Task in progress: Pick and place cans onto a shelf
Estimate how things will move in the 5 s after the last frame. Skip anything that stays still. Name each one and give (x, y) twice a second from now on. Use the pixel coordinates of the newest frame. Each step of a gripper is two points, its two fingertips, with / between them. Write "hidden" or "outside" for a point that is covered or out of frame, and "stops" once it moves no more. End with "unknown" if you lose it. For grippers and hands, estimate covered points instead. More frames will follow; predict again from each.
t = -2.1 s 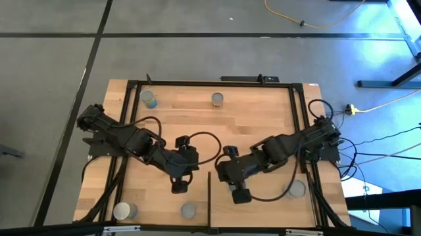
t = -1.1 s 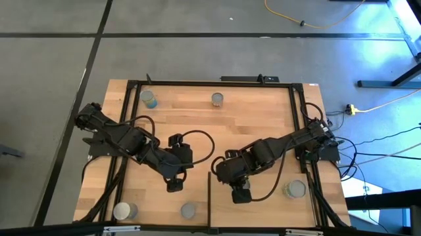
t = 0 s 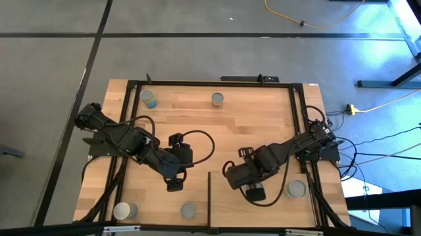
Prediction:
large can with pale green label: (253, 186) (254, 186) (254, 186) (256, 187) (263, 186) (268, 186) (270, 186) (271, 186) stops
robot's right gripper: (245, 177)/(245, 177) (240, 187)/(240, 187) (243, 198)/(243, 198) (235, 197)/(235, 197) (243, 193)/(243, 193) (251, 190)/(251, 190) stops

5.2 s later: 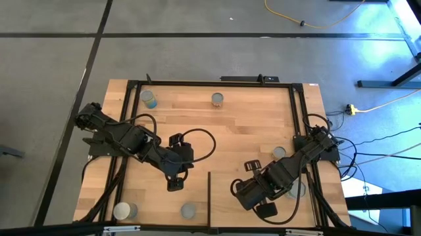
robot's right gripper: (253, 192)/(253, 192) (253, 192)/(253, 192) (253, 192)/(253, 192) (258, 188)/(258, 188) (262, 186)/(262, 186) (280, 196)/(280, 196) (298, 209)/(298, 209) (297, 198)/(297, 198) (297, 206)/(297, 206) (282, 201)/(282, 201) (277, 193)/(277, 193)

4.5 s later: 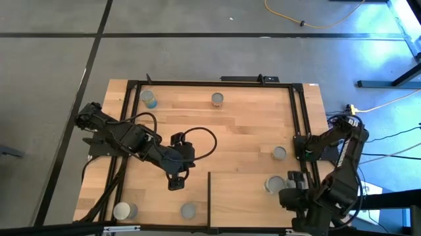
robot's left gripper: (195, 166)/(195, 166) (195, 166)/(195, 166) (190, 176)/(190, 177) (171, 181)/(171, 185) (146, 196)/(148, 199) (151, 204)/(153, 208) (176, 196)/(177, 199) (186, 201)/(187, 204) stops
robot's right gripper: (282, 201)/(282, 201) (277, 193)/(277, 193) (275, 195)/(275, 195) (274, 187)/(274, 187) (275, 187)/(275, 186) (275, 187)/(275, 186) stops

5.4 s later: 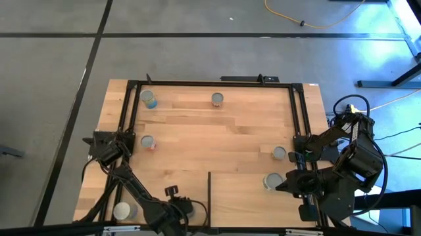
can with teal label: (188, 210) (188, 210) (181, 210) (183, 195) (198, 173) (222, 170) (232, 180) (224, 182) (222, 186) (224, 186) (219, 188)
robot's left gripper: (185, 202)/(186, 206) (186, 203)/(186, 203) (179, 203)/(179, 203) (179, 190)/(179, 190) (196, 159)/(196, 159) (226, 159)/(226, 159) (235, 174)/(235, 174) (224, 174)/(224, 174) (223, 179)/(223, 179) (227, 180)/(227, 183) (220, 182)/(220, 182)

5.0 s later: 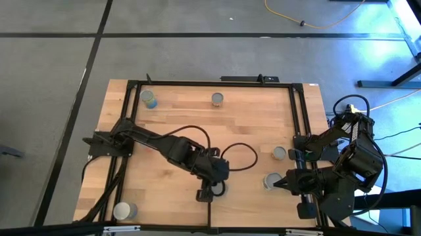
can with teal label: (219, 188) (220, 189) (220, 190) (223, 190) (227, 186) (227, 186) (231, 186) (235, 186) (239, 185) stops
robot's left gripper: (220, 182)/(220, 182) (214, 195)/(214, 195) (220, 188)/(220, 188) (223, 187)/(223, 187) (233, 180)/(233, 180) (218, 180)/(218, 180) (217, 185)/(217, 185) (224, 187)/(224, 187) (231, 187)/(231, 187) (227, 184)/(227, 184) (211, 158)/(211, 158)
robot's right gripper: (274, 186)/(274, 185) (274, 186)/(274, 186) (274, 186)/(274, 186) (275, 187)/(275, 187) (275, 187)/(275, 187) (276, 188)/(276, 188) (276, 188)/(276, 188) (276, 188)/(276, 188) (276, 188)/(276, 188) (274, 186)/(274, 186) (266, 158)/(266, 158)

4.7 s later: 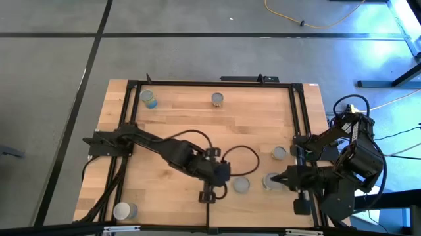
robot's left gripper: (221, 180)/(221, 180) (209, 140)/(209, 140) (201, 116)/(201, 116) (198, 111)/(198, 111) (197, 104)/(197, 104) (196, 100)/(196, 100) (195, 97)/(195, 97) stops
robot's right gripper: (271, 179)/(271, 179) (262, 137)/(262, 137) (261, 109)/(261, 109) (276, 115)/(276, 115) (285, 130)/(285, 130) (283, 135)/(285, 133) (281, 144)/(283, 142) (280, 146)/(281, 144) (279, 148)/(280, 146) stops

